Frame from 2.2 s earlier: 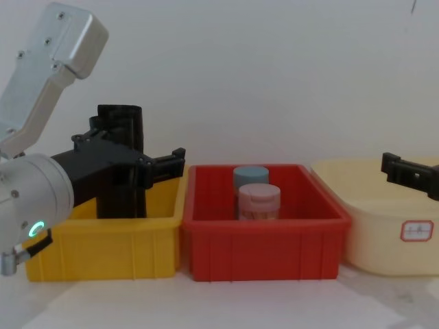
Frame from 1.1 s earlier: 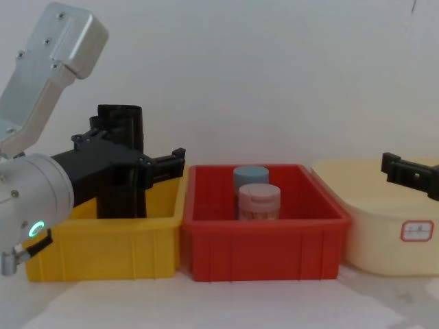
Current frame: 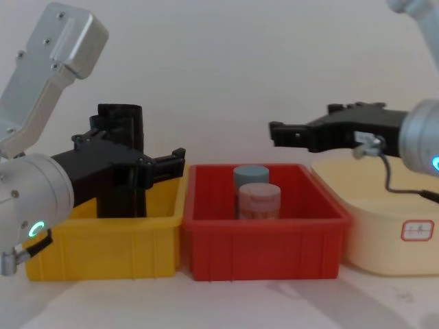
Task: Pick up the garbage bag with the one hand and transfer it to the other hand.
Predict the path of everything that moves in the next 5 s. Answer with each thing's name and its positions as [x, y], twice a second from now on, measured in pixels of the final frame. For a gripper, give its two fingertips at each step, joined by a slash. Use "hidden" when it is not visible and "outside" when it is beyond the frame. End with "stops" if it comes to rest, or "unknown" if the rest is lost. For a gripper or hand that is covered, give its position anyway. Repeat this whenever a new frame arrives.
pink-lidded toothpick jar: [259, 218] [259, 218] [259, 218] [259, 218] [259, 218] [259, 218] [259, 210] [273, 172] [316, 107] [395, 58] hidden
right gripper: [272, 132]/[331, 114] [247, 150]/[290, 135] [230, 175]/[263, 160] [233, 197]/[265, 178] [236, 205]/[267, 186] [240, 207]/[265, 191] [244, 200]/[262, 188] [259, 160]/[277, 149] [301, 93]/[320, 83] [382, 47]/[400, 39] outside

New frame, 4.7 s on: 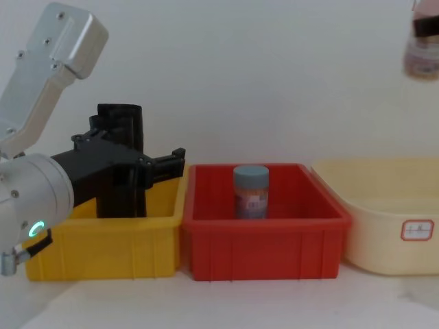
pink-lidded toothpick jar: [427, 38] hidden hidden [387, 212] stops
left gripper: [181, 164]/[119, 138] [181, 164]/[119, 138] [181, 164]/[119, 138] [181, 164]/[119, 138] [183, 153]/[118, 127] [165, 158]/[100, 135] [147, 163]/[83, 143] [129, 168]/[65, 151] [124, 179]/[64, 162] [141, 175]/[85, 163] [164, 163]/[112, 154]
right gripper: [414, 28]/[432, 22] outside outside outside [435, 69]/[438, 63] stops

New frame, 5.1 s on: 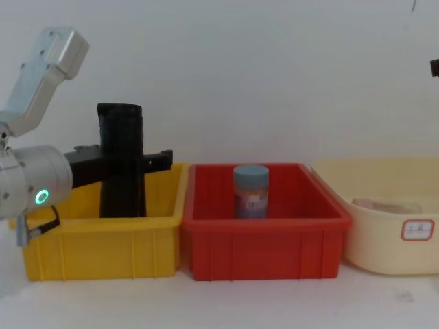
black garbage bag roll: [121, 182] [127, 182] [130, 180] [132, 173] [140, 129] [149, 77] hidden hidden [233, 1] [237, 8] [241, 16]
left gripper: [169, 160]/[118, 152] [171, 143]/[123, 136] [166, 138]/[133, 133] [165, 129]/[139, 125] [170, 80]/[142, 78] [176, 23]/[147, 23] outside outside outside outside outside
right gripper: [432, 68]/[438, 62] [432, 68]/[438, 62] [432, 68]/[438, 62] [432, 68]/[438, 62] [432, 68]/[438, 62] [428, 62]/[432, 56] [419, 46]/[414, 43] [412, 34]/[400, 33] outside outside [429, 15]/[344, 23]

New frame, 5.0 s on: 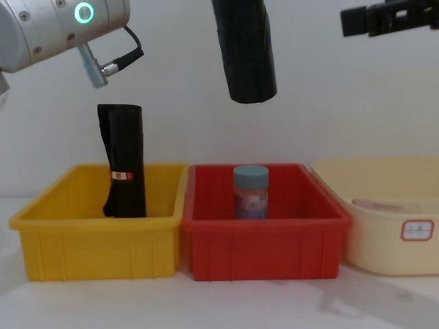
black garbage bag roll: [241, 16] [242, 19] [242, 19] [242, 19] [242, 19] [242, 19] [242, 19] [242, 19] [242, 19] [251, 17] [270, 14]
right gripper: [429, 15]/[344, 23] [385, 36]/[307, 51] [348, 32]/[269, 46] [320, 35]/[251, 45] [285, 43]/[246, 47] [251, 52]/[242, 49] [223, 53]/[236, 46] [217, 45]/[233, 39] [217, 40]/[232, 36] [226, 37]/[239, 34] [245, 32]/[258, 28]

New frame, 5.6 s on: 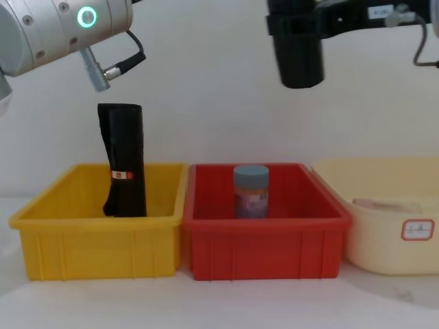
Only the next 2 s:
black garbage bag roll: [293, 11] [364, 14] [419, 36] [438, 66] [438, 144]
right gripper: [269, 25]/[281, 22] [341, 28]/[353, 25] [404, 51]/[413, 47] [436, 80]/[438, 76] [432, 86]/[438, 80]

